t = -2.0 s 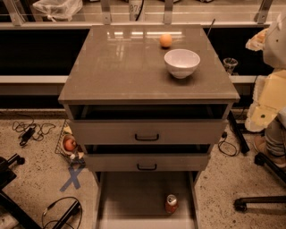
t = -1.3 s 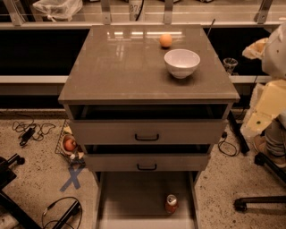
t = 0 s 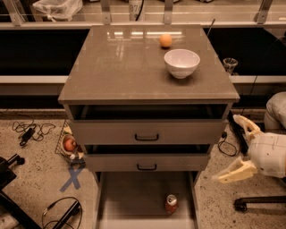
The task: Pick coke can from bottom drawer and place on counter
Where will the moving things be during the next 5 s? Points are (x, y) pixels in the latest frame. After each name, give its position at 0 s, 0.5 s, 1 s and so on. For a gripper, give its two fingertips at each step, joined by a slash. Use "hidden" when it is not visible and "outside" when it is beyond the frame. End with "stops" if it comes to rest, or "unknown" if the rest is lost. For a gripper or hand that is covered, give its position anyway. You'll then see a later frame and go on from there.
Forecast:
robot gripper: (213, 179)/(234, 117) (215, 185)/(234, 124) (209, 194)/(230, 138) (200, 205)/(222, 155) (193, 209)/(214, 166) (187, 213)/(207, 173) (184, 214)/(202, 174) (181, 218)/(193, 177) (178, 220)/(186, 179) (176, 221)/(181, 182) (172, 223)/(176, 185)

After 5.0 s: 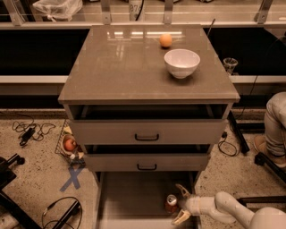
red coke can: (171, 204) (171, 205) (171, 205) (171, 204) (173, 196) (172, 185) (164, 172) (162, 163) (160, 137) (153, 97) (143, 59)
robot gripper: (172, 223)/(176, 185) (168, 217)/(172, 190) (164, 212)/(167, 196) (165, 210)/(168, 194) (165, 201)/(169, 185) (162, 189)/(168, 172) (154, 174)/(161, 155) (151, 166)/(160, 146) (147, 138)/(157, 119) (140, 95)/(153, 78) (129, 55)/(144, 38)

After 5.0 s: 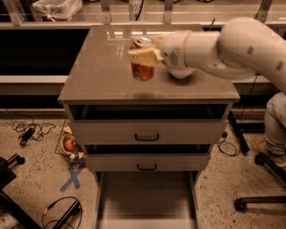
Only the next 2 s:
red coke can: (143, 59) (123, 41) (111, 36) (110, 43) (110, 49)
robot gripper: (129, 55)/(144, 38) (110, 37)/(123, 23) (98, 33)/(112, 19) (98, 40)/(111, 27) (98, 46)/(110, 34)

